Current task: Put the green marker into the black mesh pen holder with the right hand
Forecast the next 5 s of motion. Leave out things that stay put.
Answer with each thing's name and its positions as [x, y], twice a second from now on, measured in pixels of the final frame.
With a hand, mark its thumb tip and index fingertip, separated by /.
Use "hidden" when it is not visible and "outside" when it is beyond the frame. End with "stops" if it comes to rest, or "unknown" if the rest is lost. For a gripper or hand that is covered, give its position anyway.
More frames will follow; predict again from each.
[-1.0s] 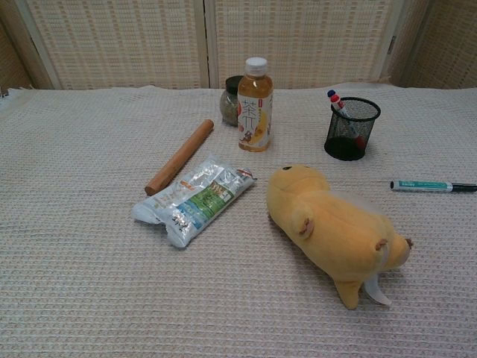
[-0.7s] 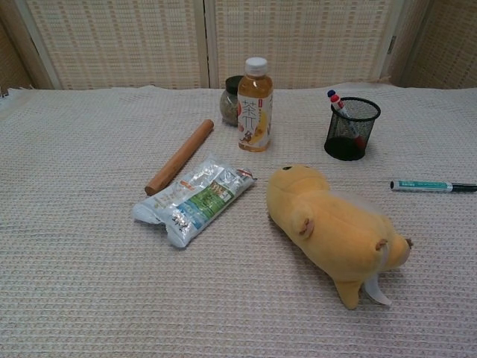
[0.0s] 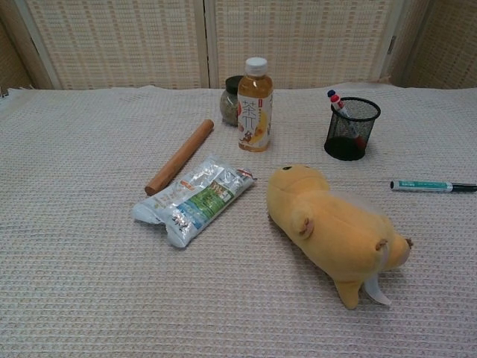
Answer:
green marker with black cap: [434, 186] [434, 186] [434, 186] [434, 186] [434, 186] [434, 186] [434, 186] [429, 186] [405, 166] [362, 82] [357, 41]
right robot hand: outside outside [444, 189]/[424, 162] [416, 193]/[400, 173] [399, 193]/[389, 177] [402, 193]/[396, 178] [404, 193]/[401, 179] [400, 193]/[398, 179] [381, 169]/[381, 153] [344, 76]/[347, 56] [345, 23]/[352, 7]

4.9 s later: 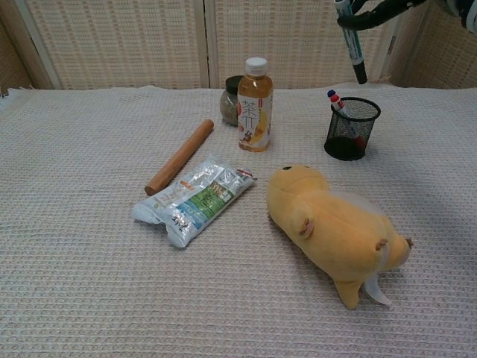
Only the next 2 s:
green marker with black cap: [352, 40] [378, 53] [361, 78] [356, 115] [357, 122]
right robot hand: [339, 22]/[346, 5] [370, 36]/[378, 19] [351, 64]/[357, 48] [347, 77]/[346, 61] [365, 71]/[356, 48]

